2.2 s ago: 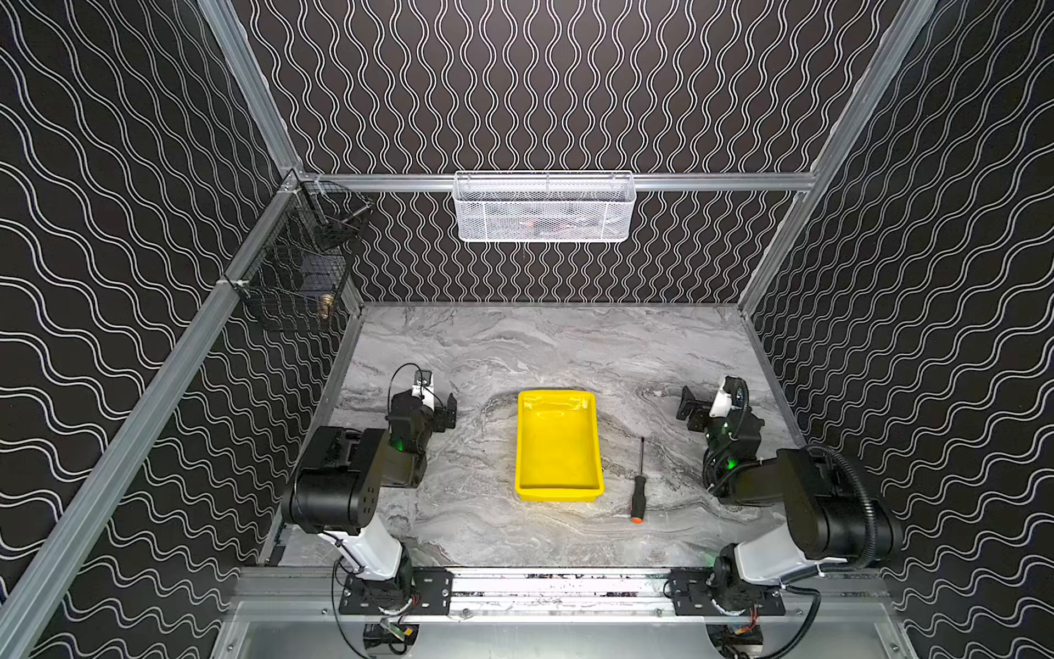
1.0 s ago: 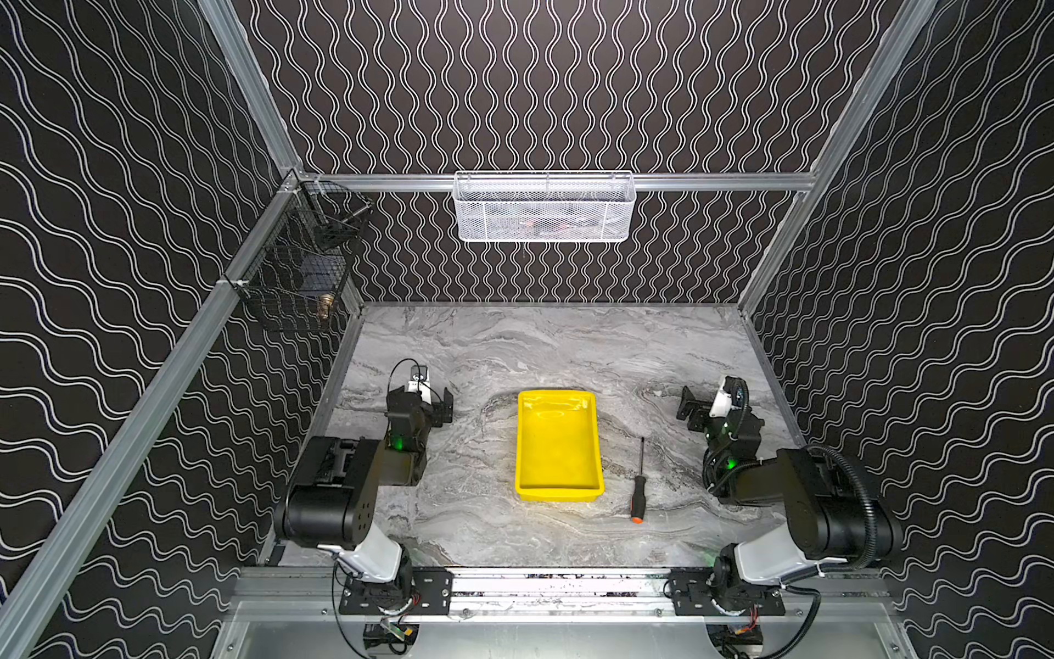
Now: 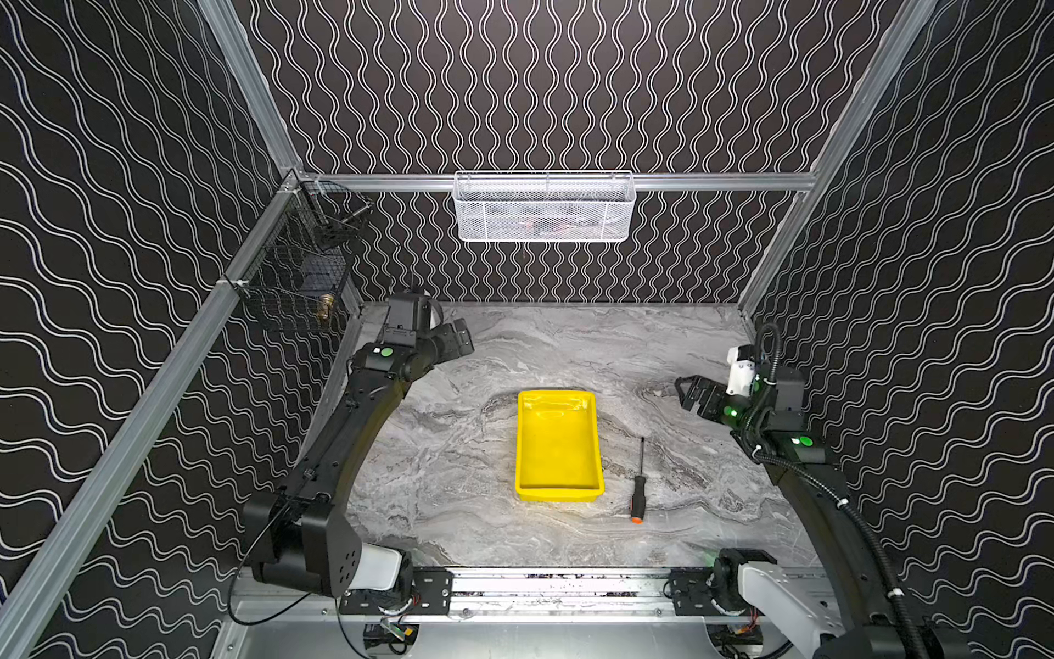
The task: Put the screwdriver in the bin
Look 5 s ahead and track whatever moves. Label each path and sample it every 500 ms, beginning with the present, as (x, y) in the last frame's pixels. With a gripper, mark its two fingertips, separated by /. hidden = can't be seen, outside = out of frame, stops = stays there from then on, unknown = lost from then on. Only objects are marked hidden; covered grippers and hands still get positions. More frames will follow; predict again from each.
black and orange screwdriver: (639, 486) (639, 486) (639, 486) (639, 485) (642, 473) (652, 452) (645, 432) (598, 428) (565, 440) (558, 448) (557, 453)
left gripper: (471, 349)/(464, 328) (479, 366)/(476, 343) (479, 371)/(476, 348) (476, 374)/(474, 351) (474, 376)/(472, 353) (472, 376)/(471, 353) (471, 376)/(470, 353) (470, 376)/(468, 353) stops
right gripper: (682, 405)/(679, 384) (652, 462)/(652, 445) (634, 500)/(646, 487) (629, 492)/(647, 491) (633, 478)/(649, 478) (645, 459)/(660, 458) (639, 441)/(654, 438) (595, 437)/(609, 432) (561, 447)/(576, 442) (554, 454)/(569, 449) (551, 456)/(567, 451)

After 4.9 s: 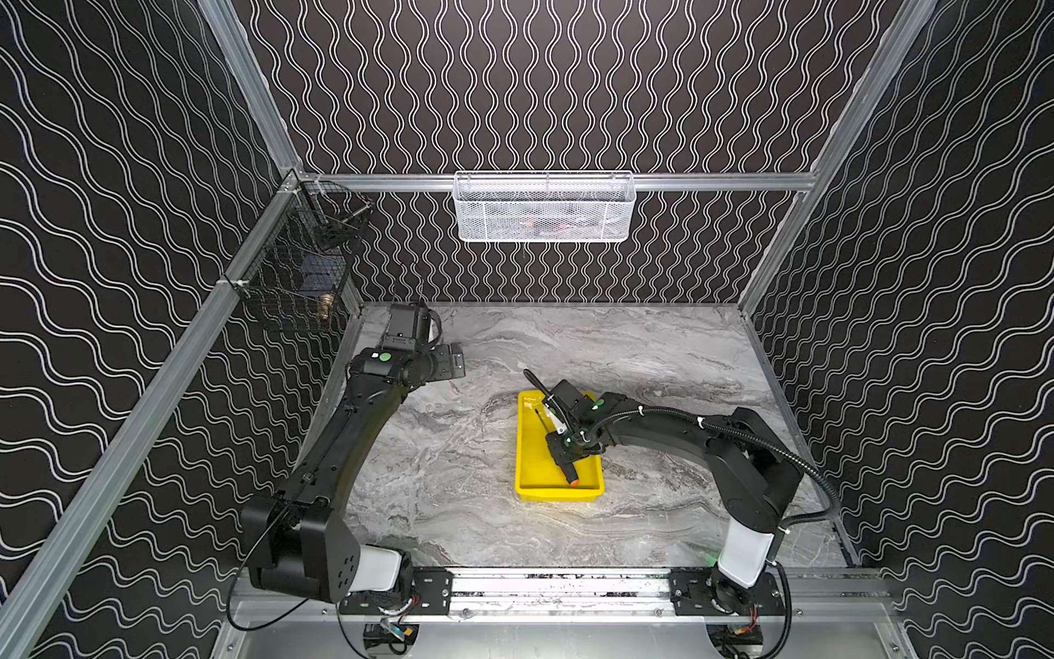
left gripper: (464, 374)/(461, 351) (462, 374)/(460, 351) (460, 375)/(459, 352) (458, 377)/(456, 354) (453, 382)/(451, 358) (455, 394)/(455, 369) (451, 402)/(451, 377) (445, 421)/(445, 397) (447, 427)/(449, 404) stops
right gripper: (552, 456)/(567, 451) (549, 453)/(568, 446) (576, 432)/(590, 420) (649, 392)/(647, 369) (685, 397)/(690, 374) (690, 395)/(698, 371) (678, 418)/(684, 394) stops

